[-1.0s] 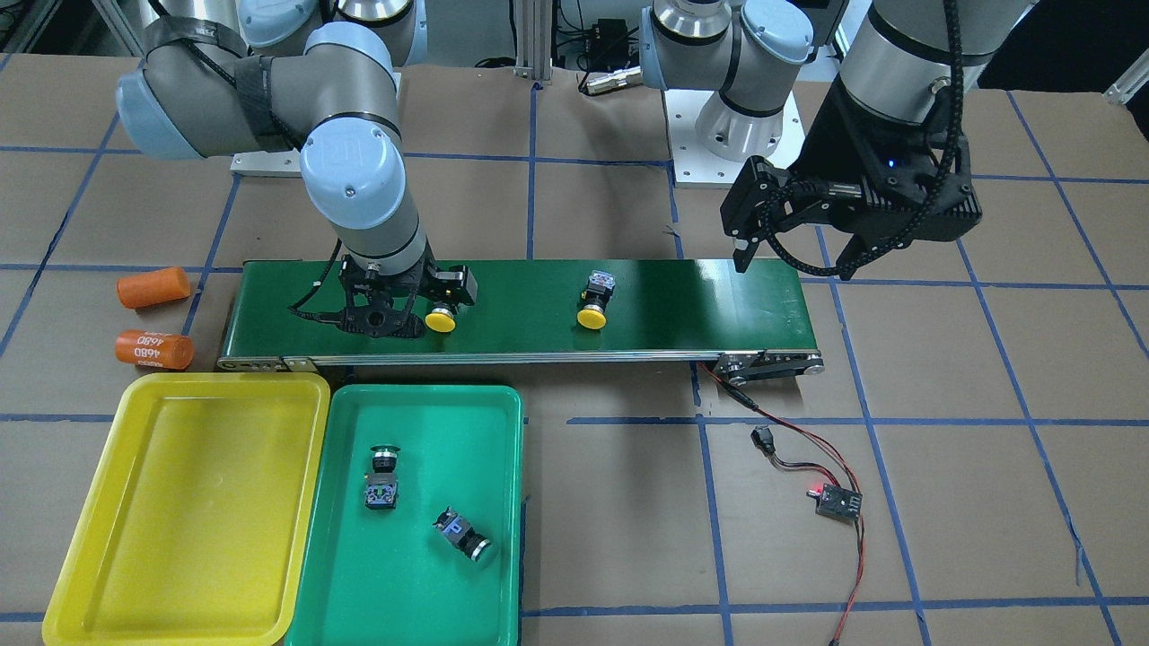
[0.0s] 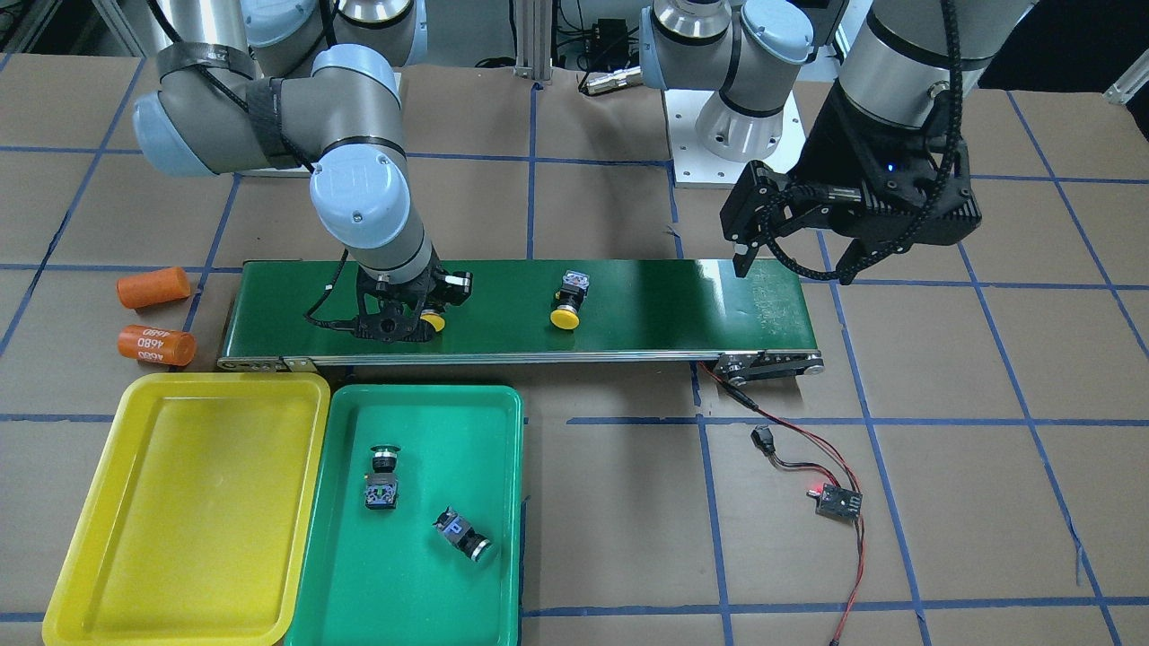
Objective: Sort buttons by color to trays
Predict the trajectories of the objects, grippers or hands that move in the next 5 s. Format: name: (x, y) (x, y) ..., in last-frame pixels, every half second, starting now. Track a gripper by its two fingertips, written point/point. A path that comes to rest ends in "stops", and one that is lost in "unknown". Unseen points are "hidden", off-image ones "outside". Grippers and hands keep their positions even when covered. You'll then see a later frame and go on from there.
yellow push button: (433, 312) (341, 356) (249, 401) (169, 442) (184, 460) (194, 472) stops
yellow push button: (569, 300) (555, 300) (542, 300) (528, 300) (515, 300) (501, 300) (486, 300) (471, 300) (456, 301) (441, 303) (425, 305)
robot's right gripper: (444, 305)/(414, 303) (408, 306)/(385, 304) (258, 371)/(232, 368) (183, 442)/(156, 440) (192, 432)/(118, 428) (241, 317)/(159, 313) (376, 277)/(302, 276) (426, 290)/(360, 278) (442, 289)/(381, 271) (456, 300)/(397, 283) (459, 304)/(401, 288)

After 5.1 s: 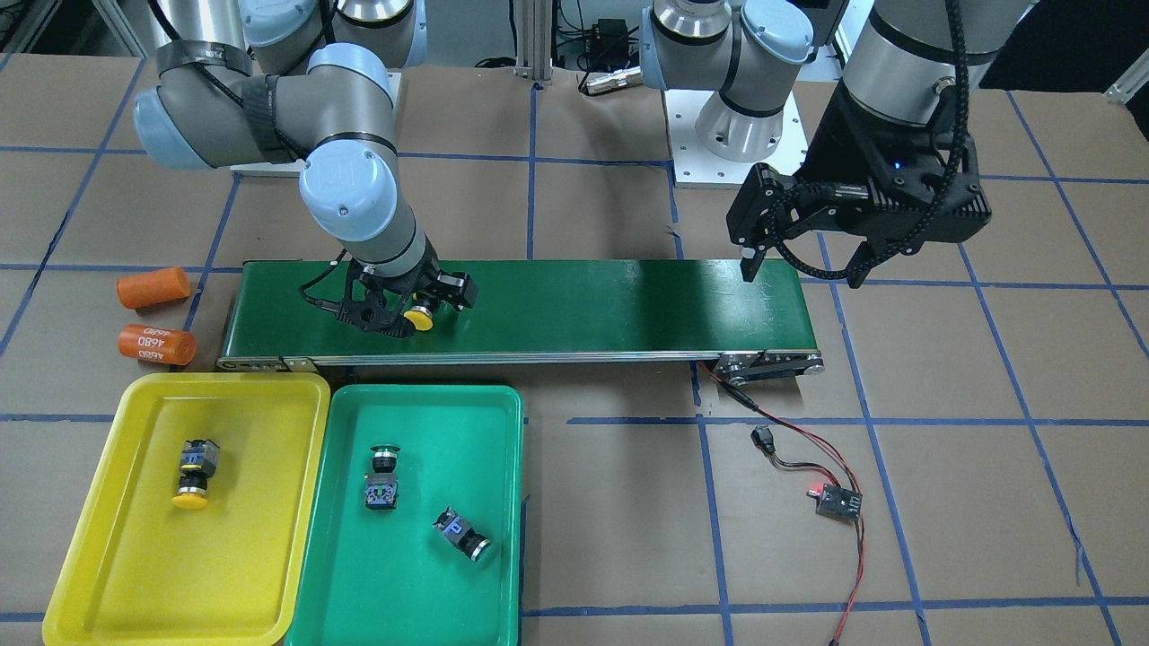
yellow push button: (424, 305) (381, 327) (339, 350) (300, 375) (282, 421) (265, 468) (257, 490) stops
robot's right gripper: (459, 304)/(401, 287) (442, 299)/(416, 291) (387, 328)/(359, 319) (286, 418)/(255, 410) (276, 461)/(245, 454) (281, 462)/(223, 451) (290, 373)/(212, 364) (315, 207)/(235, 200) (322, 172)/(243, 167) (327, 182)/(244, 180) (322, 182)/(238, 181)

